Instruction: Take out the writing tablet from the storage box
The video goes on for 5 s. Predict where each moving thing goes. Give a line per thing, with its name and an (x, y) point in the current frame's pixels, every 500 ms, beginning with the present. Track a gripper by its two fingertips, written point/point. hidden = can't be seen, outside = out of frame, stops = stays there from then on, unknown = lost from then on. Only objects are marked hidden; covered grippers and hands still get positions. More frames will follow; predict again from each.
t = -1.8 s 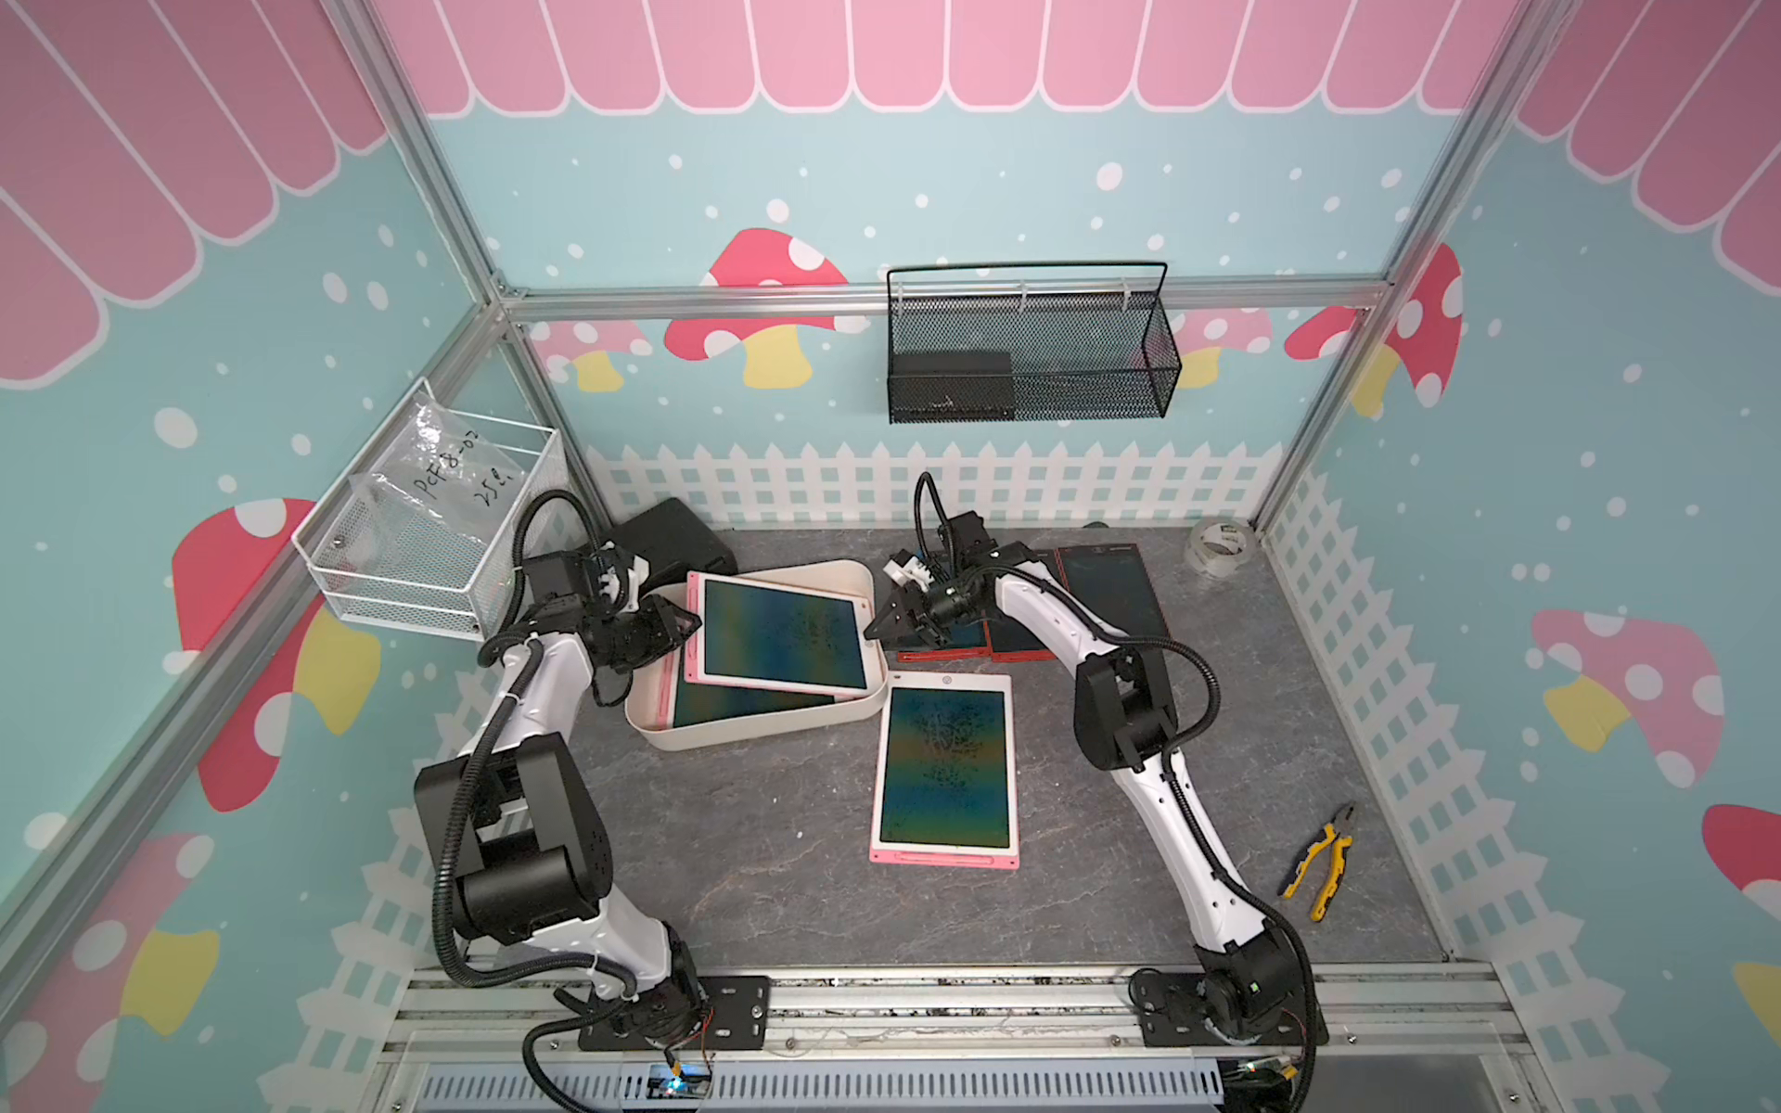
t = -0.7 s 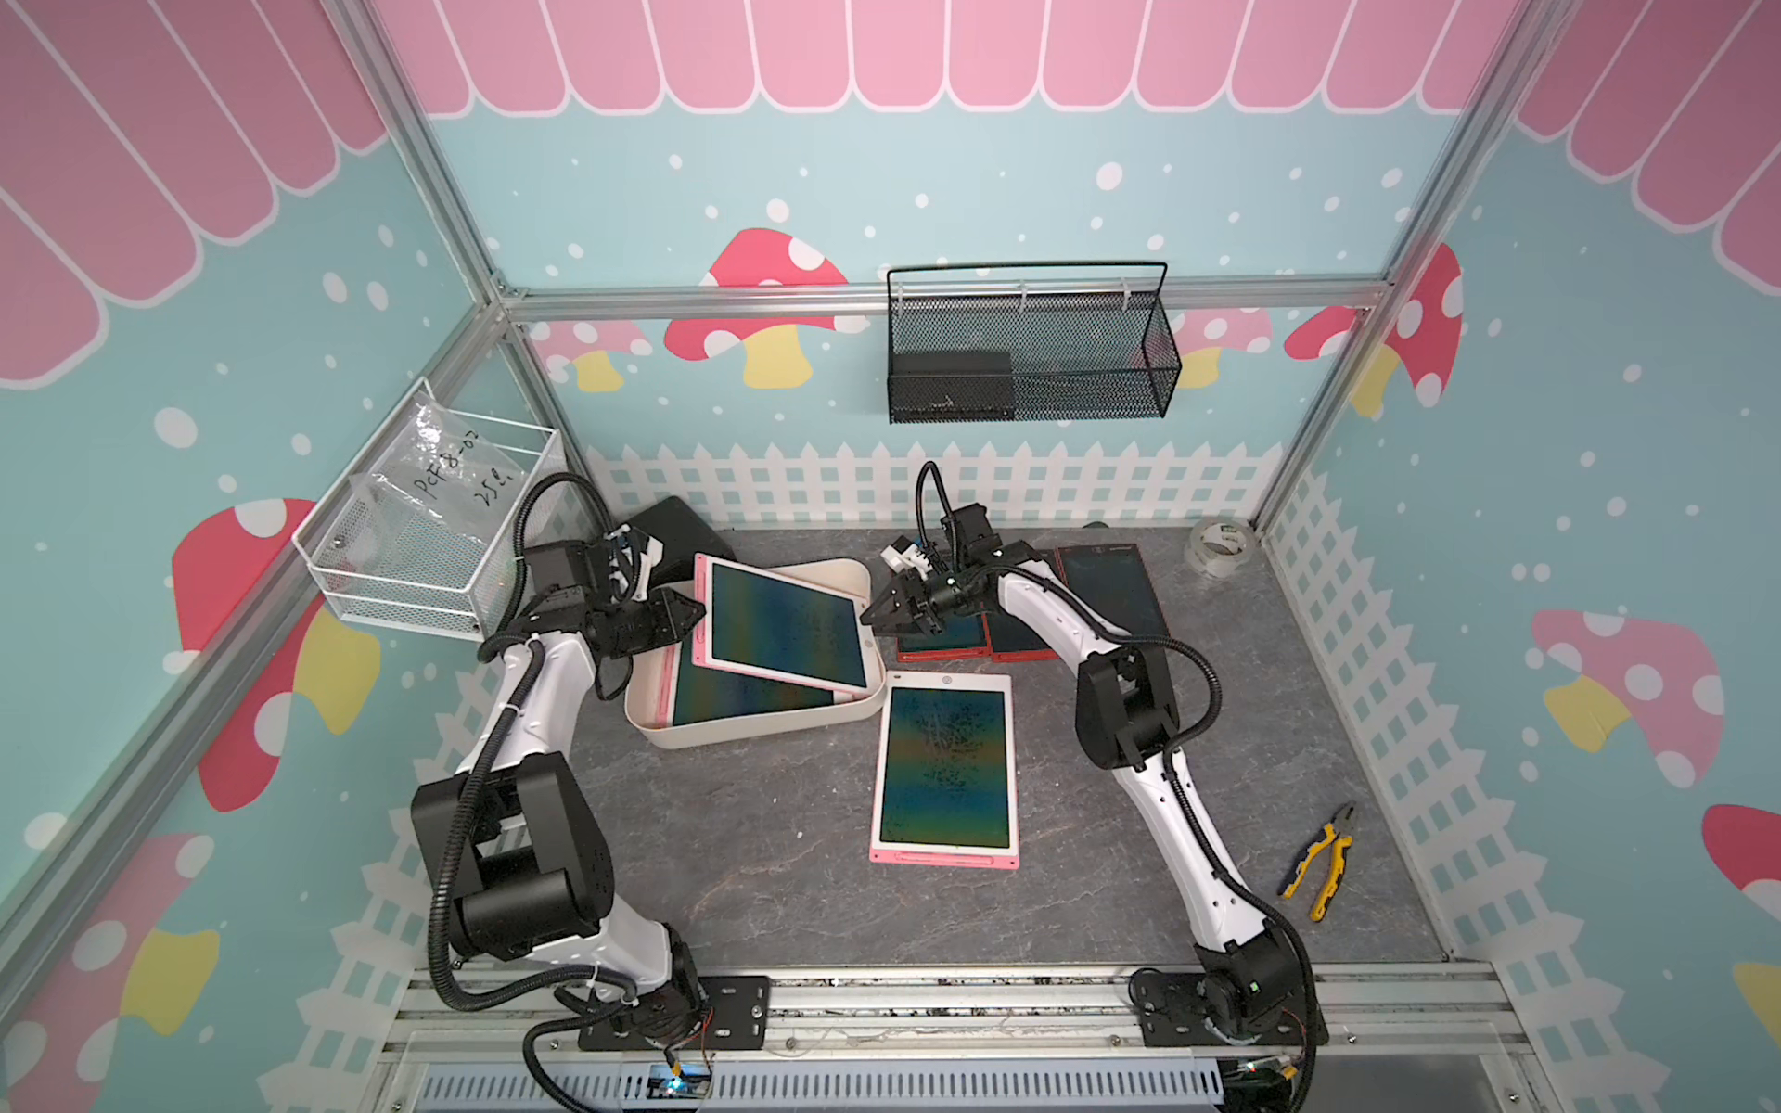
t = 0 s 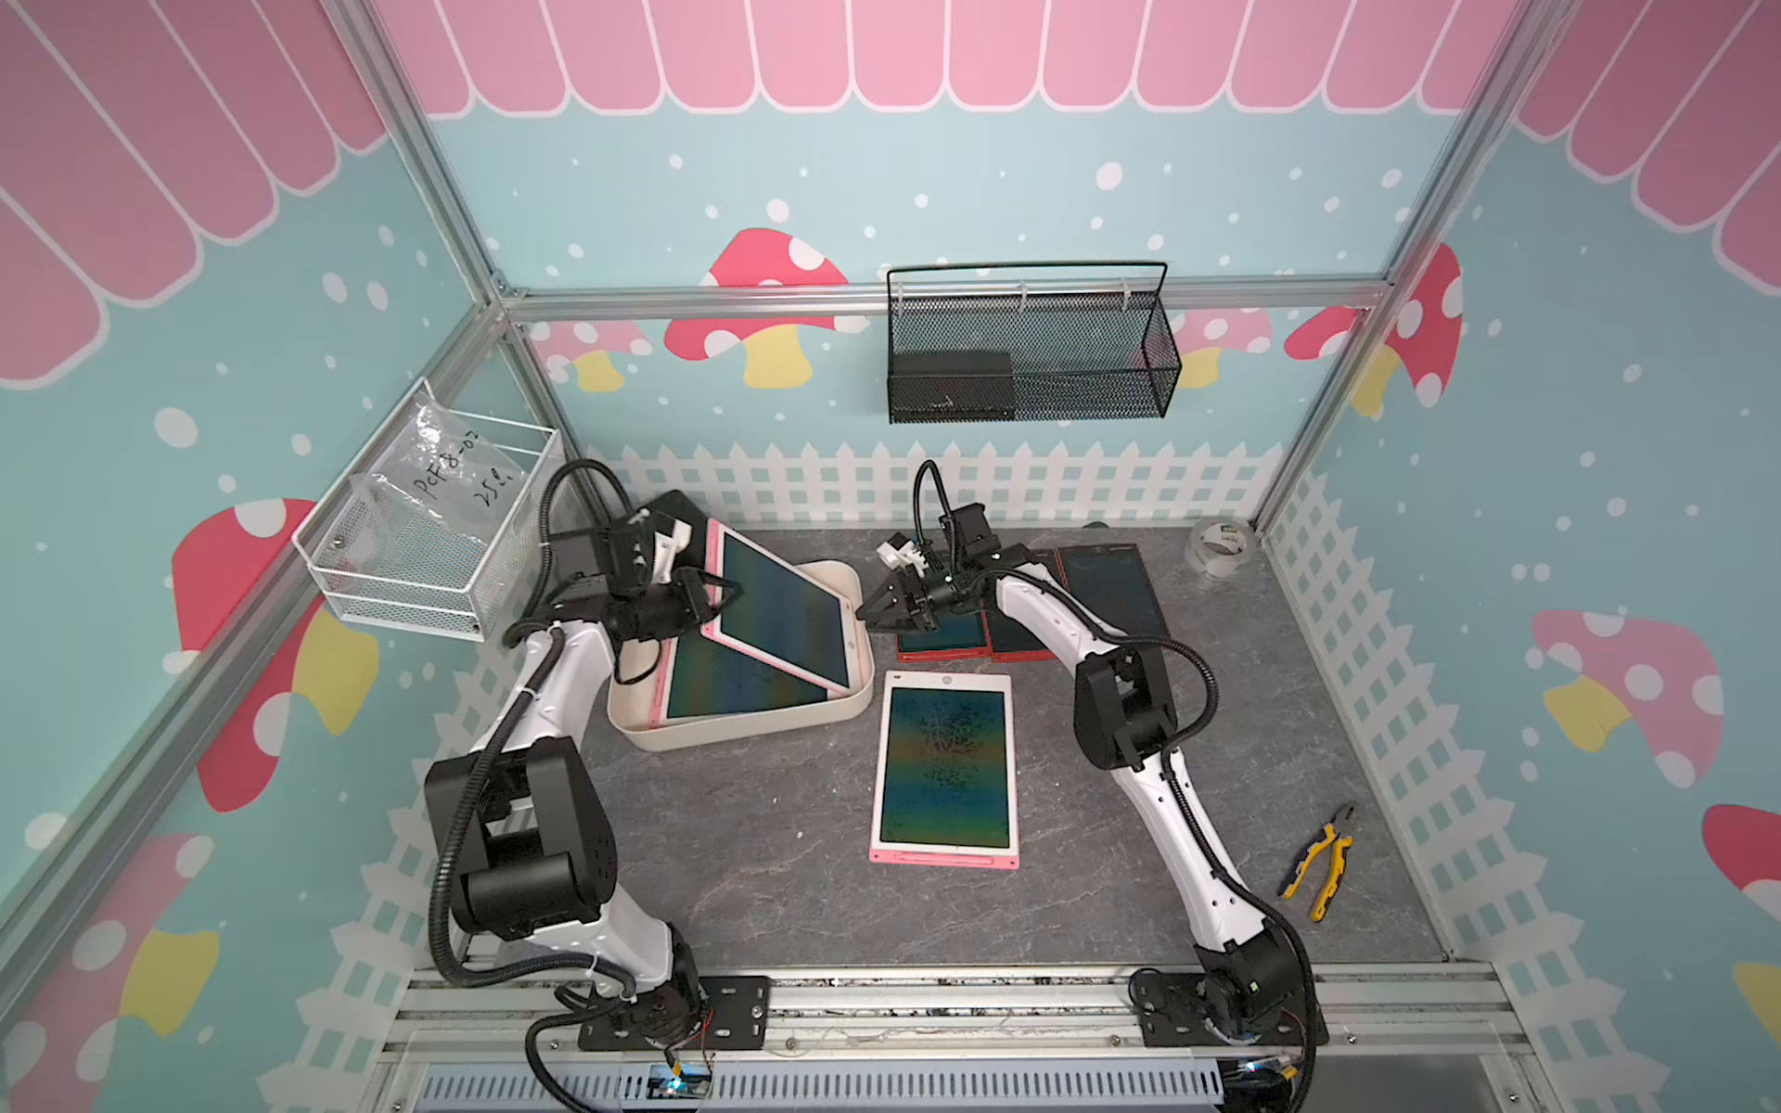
pink writing tablet: (776, 609) (807, 623) (785, 626) (765, 609) (786, 595) (837, 586) (903, 582) (918, 567) (930, 551) (939, 541) (943, 535)
white storage box: (743, 657) (790, 659) stops
robot's left gripper: (735, 595)/(742, 590) (768, 637)/(772, 633) (742, 641)/(743, 640) (726, 623)/(727, 622) (742, 612)/(743, 611) (805, 602)/(807, 600) (882, 593)/(884, 591) (897, 563)/(899, 560) (911, 565)/(914, 563) (920, 566)/(922, 563) (930, 567)/(932, 564)
robot's right gripper: (856, 616)/(865, 628) (824, 631)/(830, 642) (847, 607)/(853, 616) (914, 568)/(925, 577) (918, 609)/(931, 619) (963, 615)/(973, 629) (980, 625)/(985, 642) (982, 616)/(983, 635) (978, 596)/(979, 616) (972, 568)/(971, 581) (975, 560)/(972, 572)

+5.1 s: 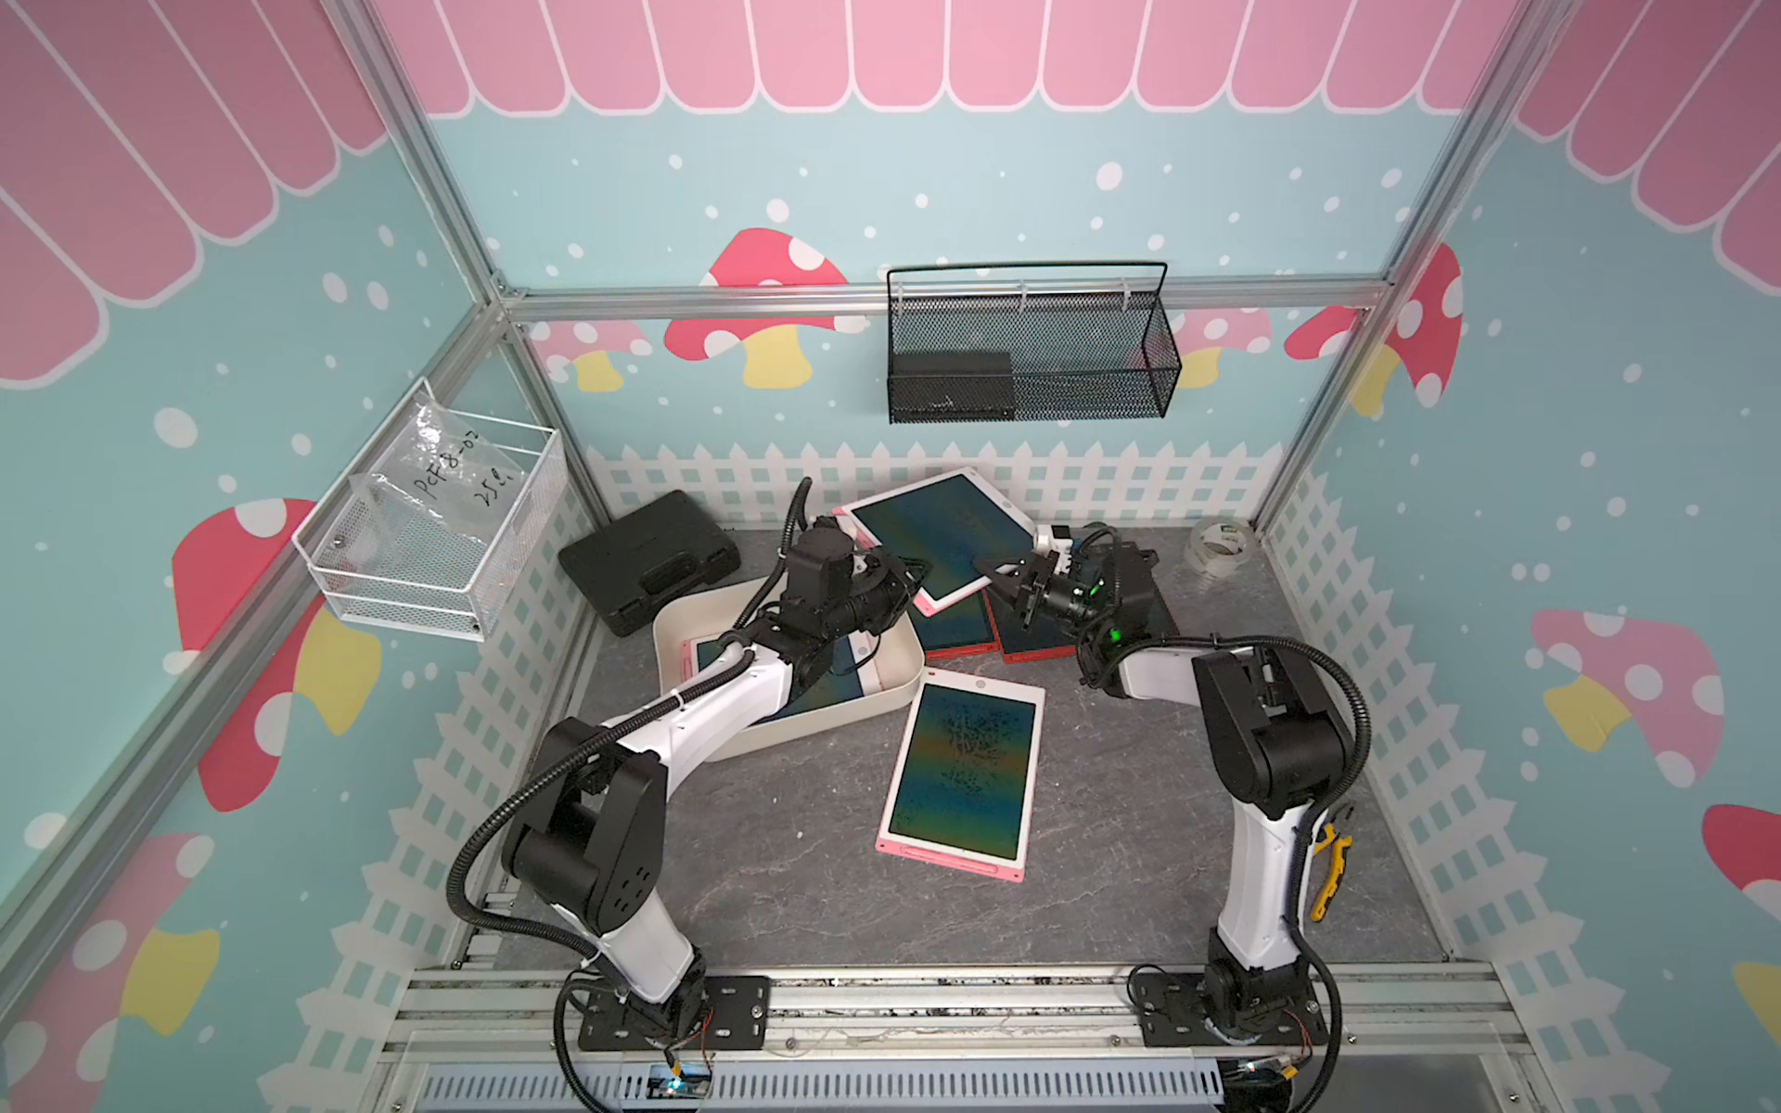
pink writing tablet: (943, 534) (952, 551) (960, 560) (971, 564) (982, 574) (998, 604) (1070, 641) (1114, 693) (1120, 723) (1113, 732) (1106, 741)
robot's left gripper: (930, 569)/(932, 567) (933, 594)/(939, 586) (938, 612)/(945, 603) (935, 622)/(943, 612) (893, 608)/(901, 596) (841, 594)/(850, 583) (875, 567)/(888, 560) (991, 641)/(1004, 638) (1018, 671)/(1030, 669) (1027, 730)/(1039, 730) (1018, 745)/(1030, 744)
robot's right gripper: (975, 559)/(973, 570) (981, 565)/(980, 571) (992, 576)/(991, 581) (999, 576)/(999, 581) (1017, 580)/(1016, 585) (1034, 605)/(1034, 610) (1106, 642)/(1109, 645) (1140, 706)/(1143, 710) (1149, 726)/(1152, 731) (1147, 738)/(1151, 743) (1147, 747)/(1158, 759)

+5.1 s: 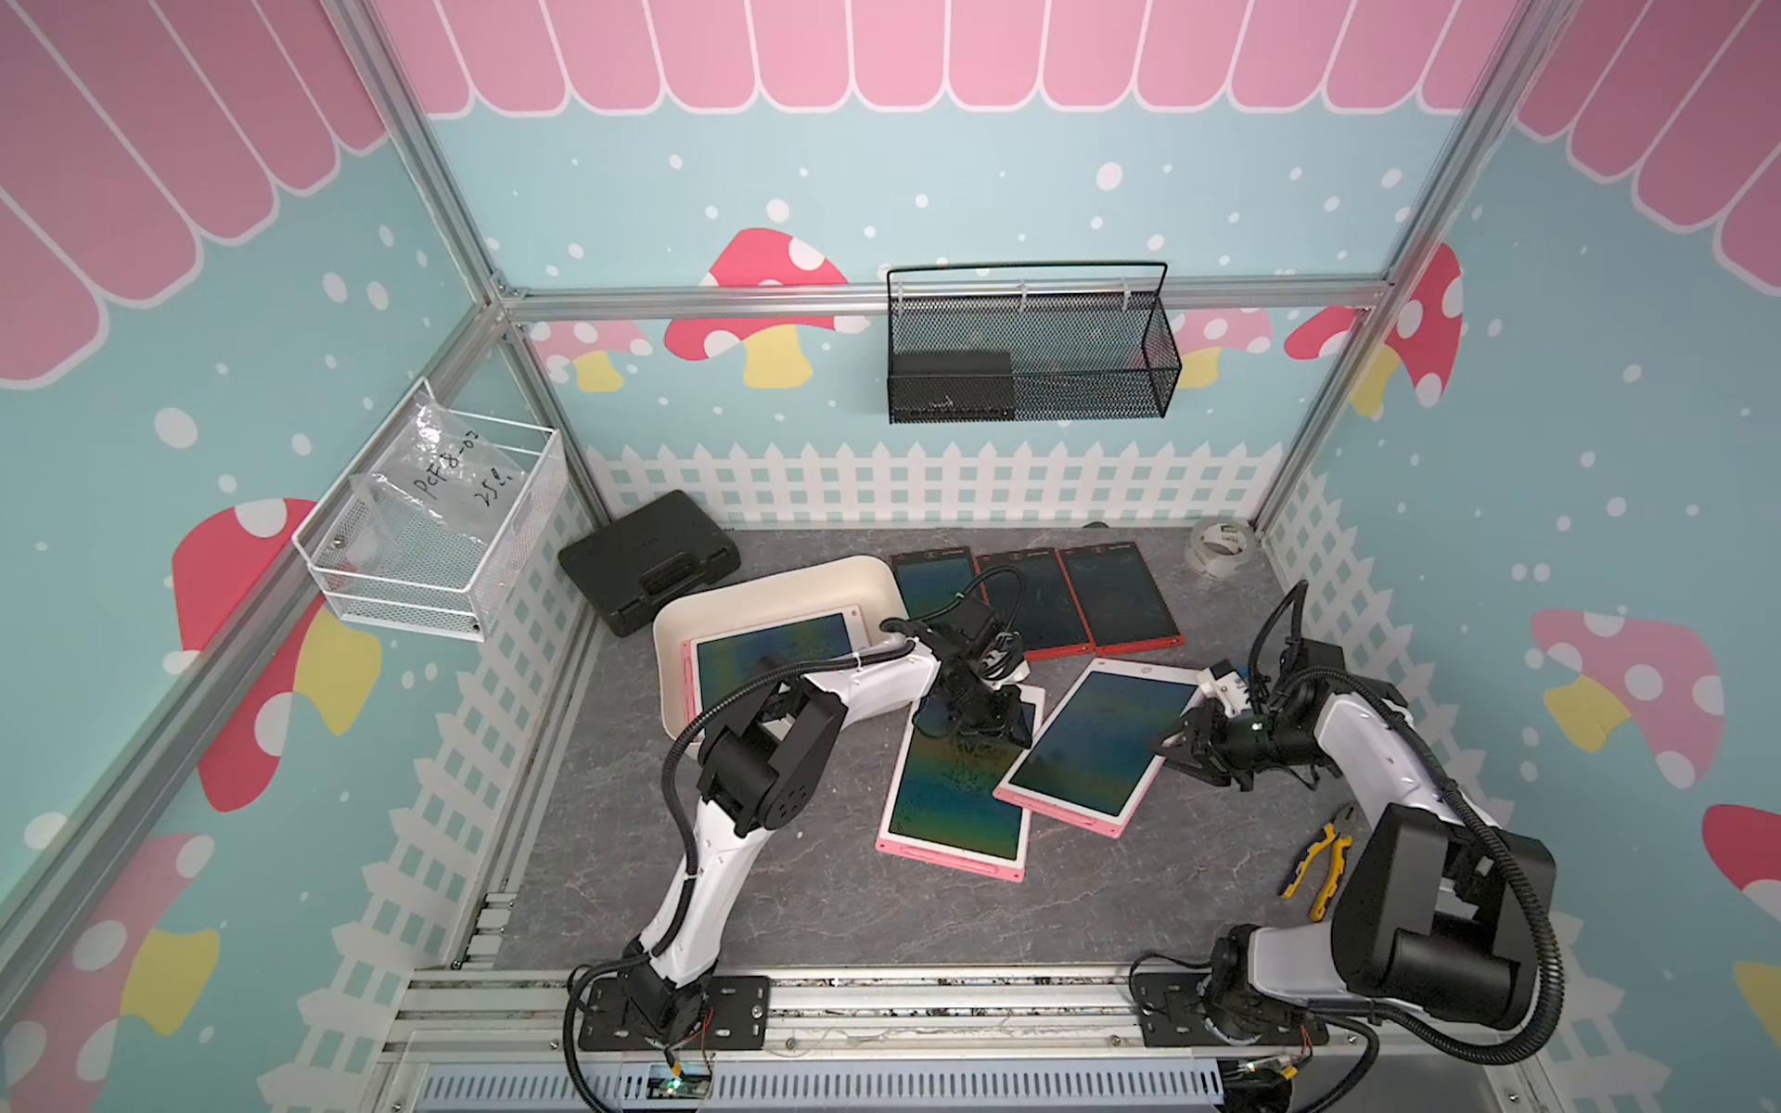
robot's left gripper: (1018, 746)/(1030, 746) (1018, 759)/(1030, 759) (1024, 768)/(1035, 769) (1039, 793)/(1049, 794) (1029, 790)/(1041, 791) (953, 689)/(964, 688) (838, 670)/(849, 667) (768, 705)/(782, 698) (677, 718)/(705, 708) (657, 704)/(689, 694) (658, 711)/(693, 702)
robot's right gripper: (1147, 747)/(1159, 760) (1146, 751)/(1159, 766) (1153, 759)/(1171, 777) (1163, 763)/(1185, 783) (1163, 759)/(1187, 780) (1148, 744)/(1169, 765) (1170, 718)/(1198, 738) (1037, 630)/(1063, 639) (894, 625)/(922, 631) (891, 621)/(919, 628) (870, 637)/(894, 644)

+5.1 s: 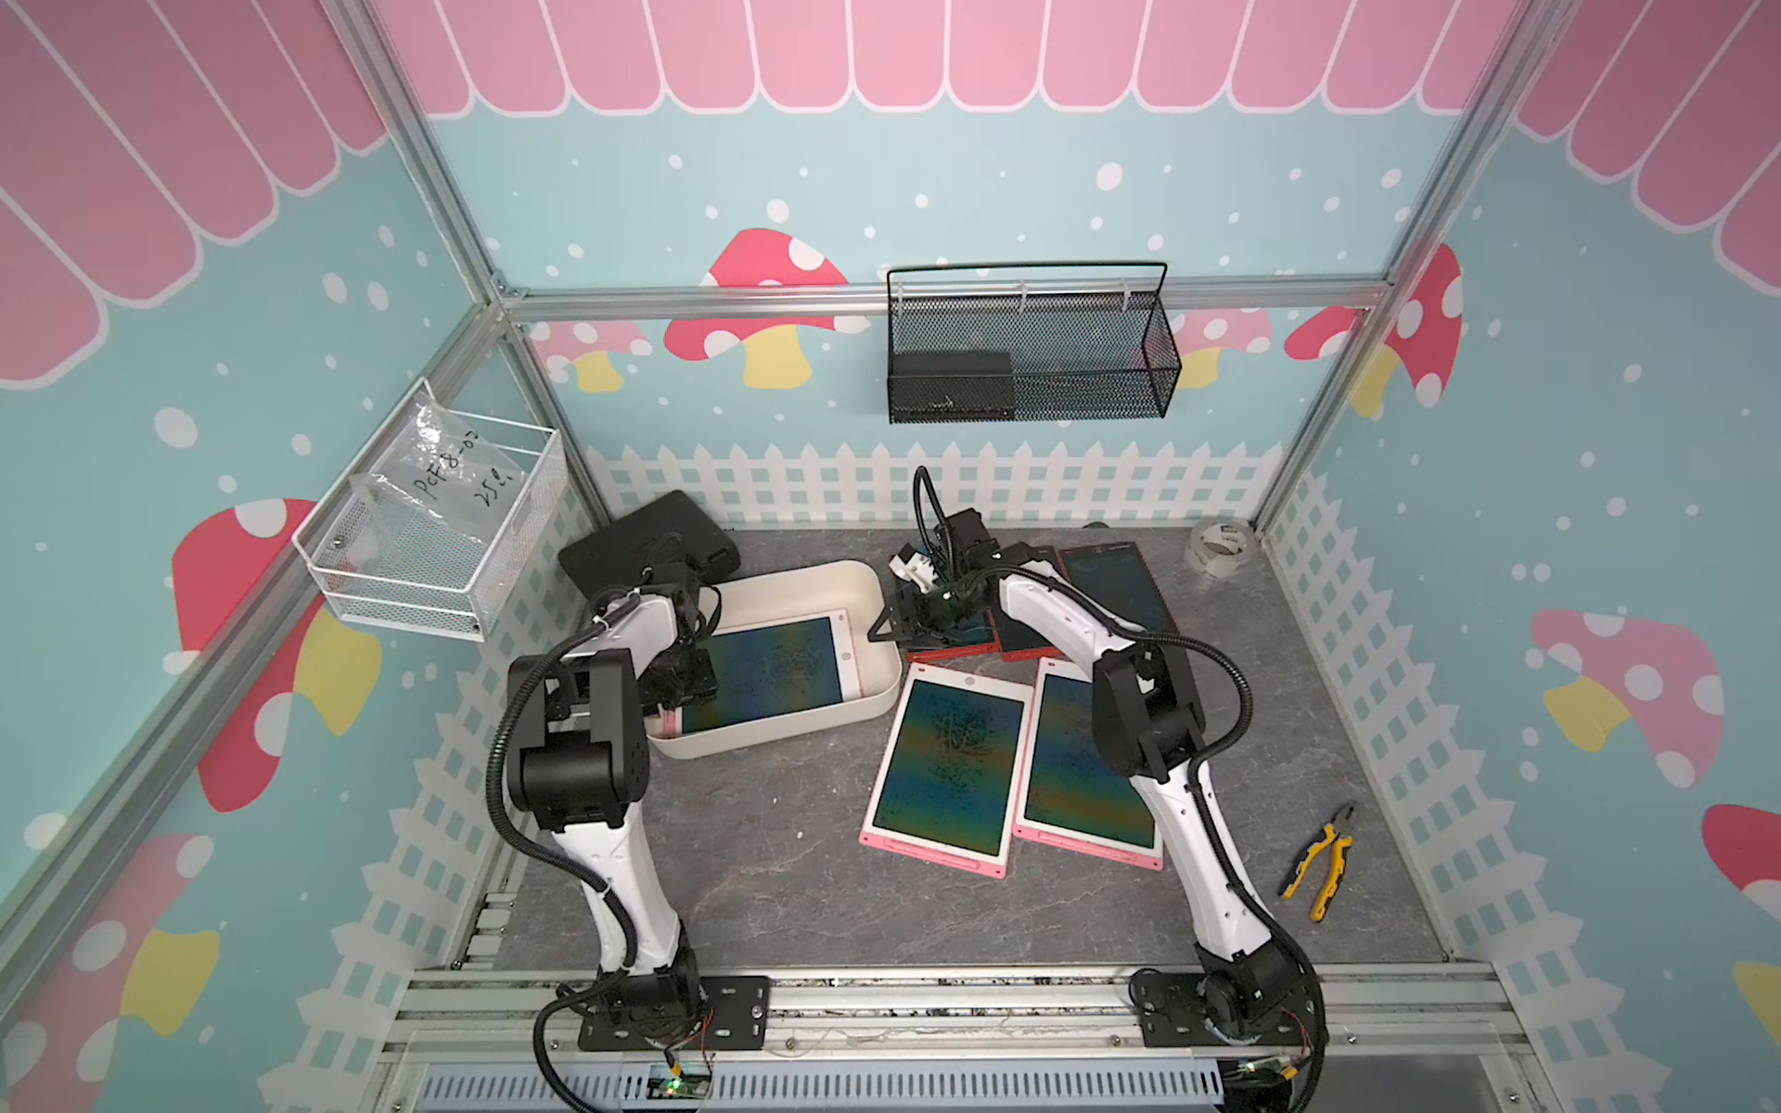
robot's left gripper: (659, 713)/(694, 704) (651, 702)/(700, 688) (666, 702)/(713, 687) (652, 711)/(698, 690) (648, 692)/(693, 671) (591, 712)/(639, 686) (619, 718)/(643, 705) (642, 721)/(643, 721) (639, 735)/(639, 735) (638, 745)/(638, 745) (629, 748)/(629, 748)
robot's right gripper: (870, 637)/(893, 644) (866, 635)/(886, 641) (864, 630)/(884, 637) (861, 633)/(879, 639) (874, 610)/(899, 613) (854, 591)/(876, 591) (829, 601)/(848, 601) (831, 623)/(850, 626) (831, 627)/(850, 628) (839, 636)/(860, 632) (827, 643)/(853, 635)

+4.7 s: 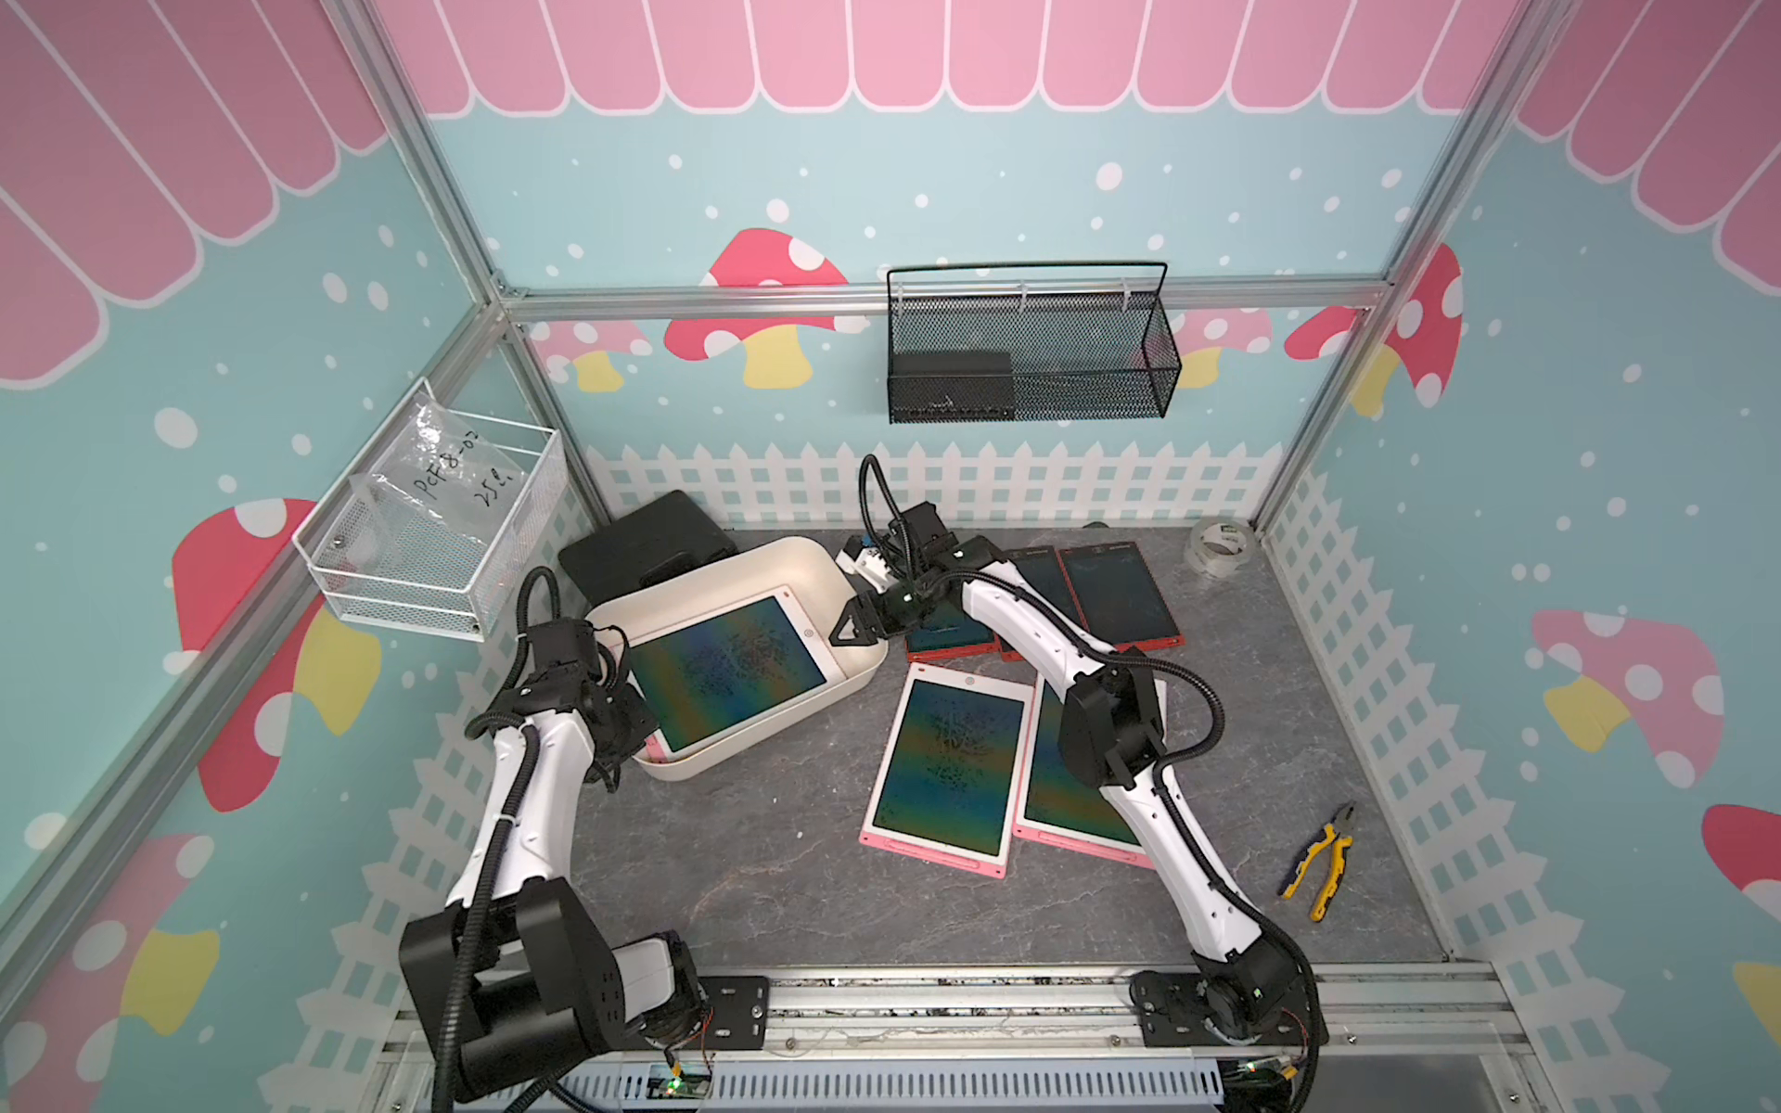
pink writing tablet: (729, 673) (733, 686) (739, 682) (747, 685) (751, 689) (755, 686) (770, 680) (761, 688) (762, 688) (775, 680) (777, 679)

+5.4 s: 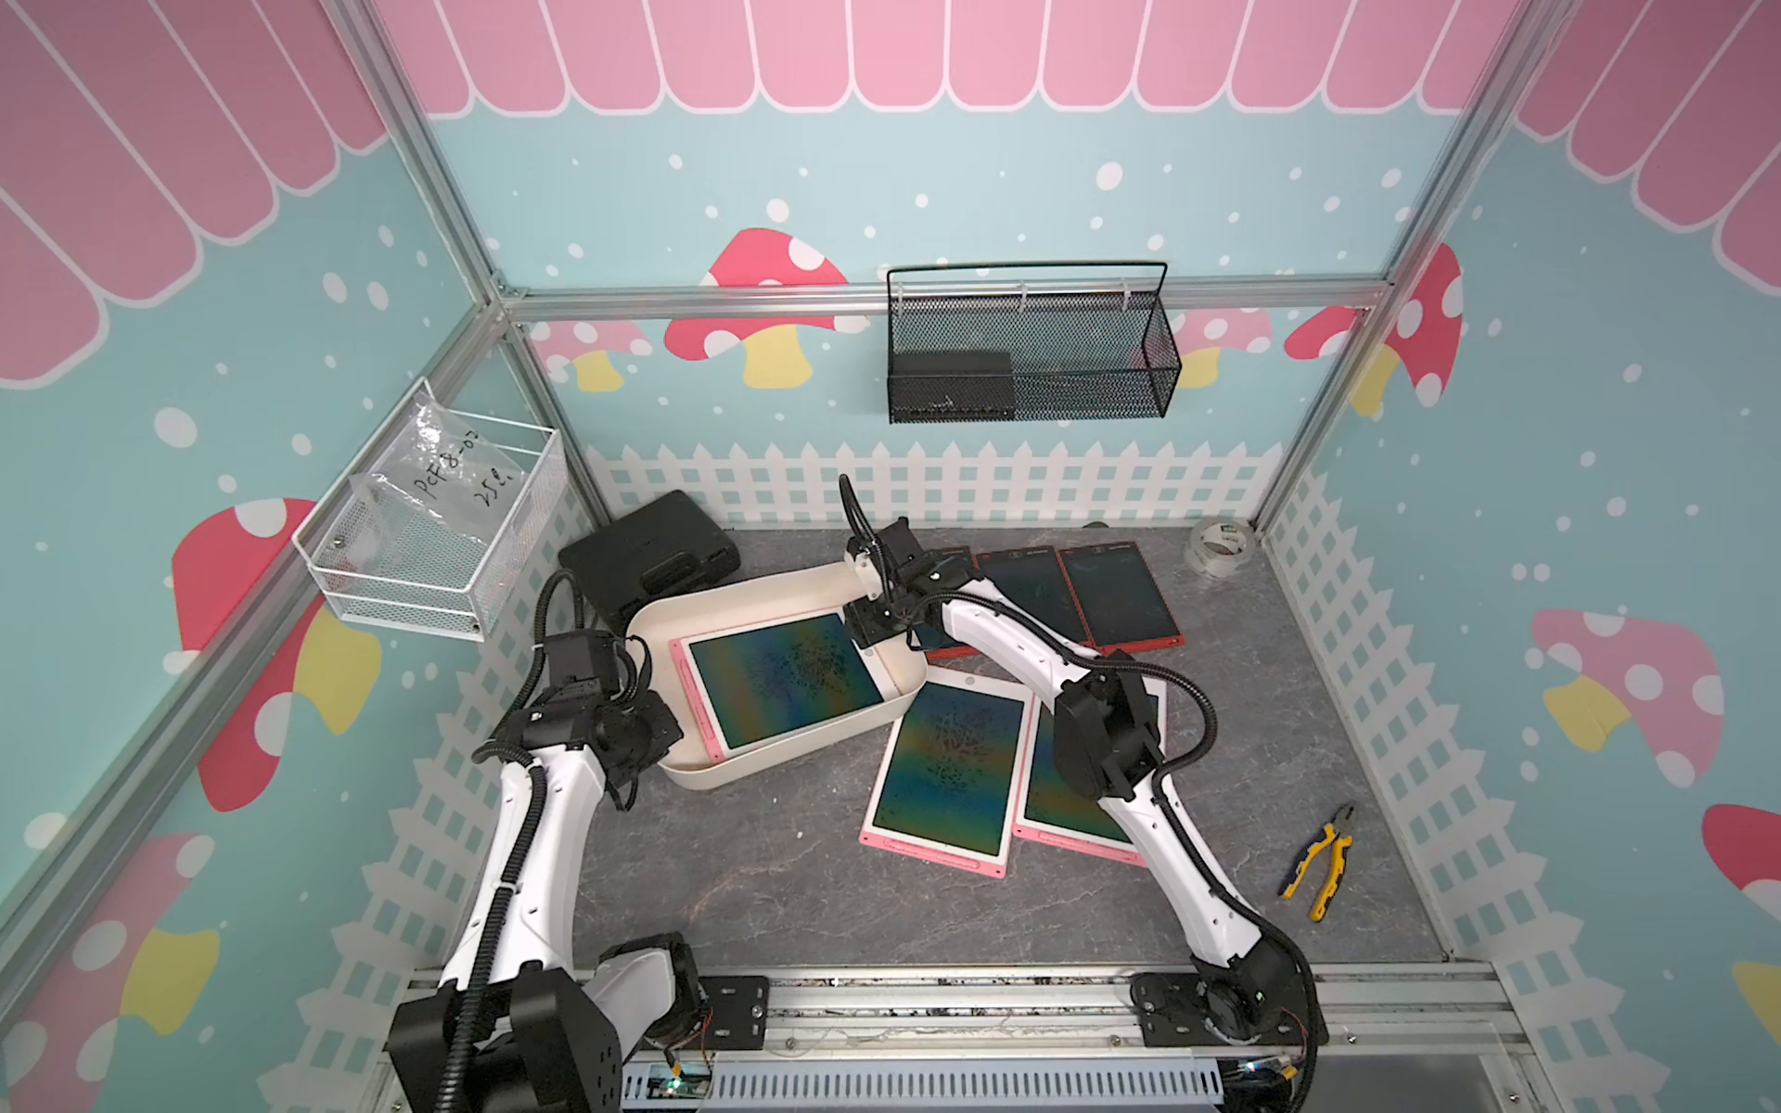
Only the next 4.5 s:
white storage box: (776, 673) (772, 679) (771, 685) (742, 679) (728, 678) (735, 680) stops
pink writing tablet: (782, 682) (780, 686) (779, 691) (747, 686) (733, 685) (740, 686) stops
robot's left gripper: (655, 740)/(655, 740) (654, 746)/(654, 746) (653, 754)/(653, 754) (636, 768)/(636, 768) (619, 766)/(619, 766) (621, 761)/(621, 761) (623, 763)/(623, 763) (624, 751)/(634, 744) (607, 718)/(625, 703) (608, 682)/(622, 669)
robot's right gripper: (852, 628)/(886, 614) (842, 637)/(877, 622) (840, 646)/(874, 631) (849, 618)/(882, 603) (873, 600)/(906, 587) (856, 628)/(883, 618) (850, 647)/(869, 639) stops

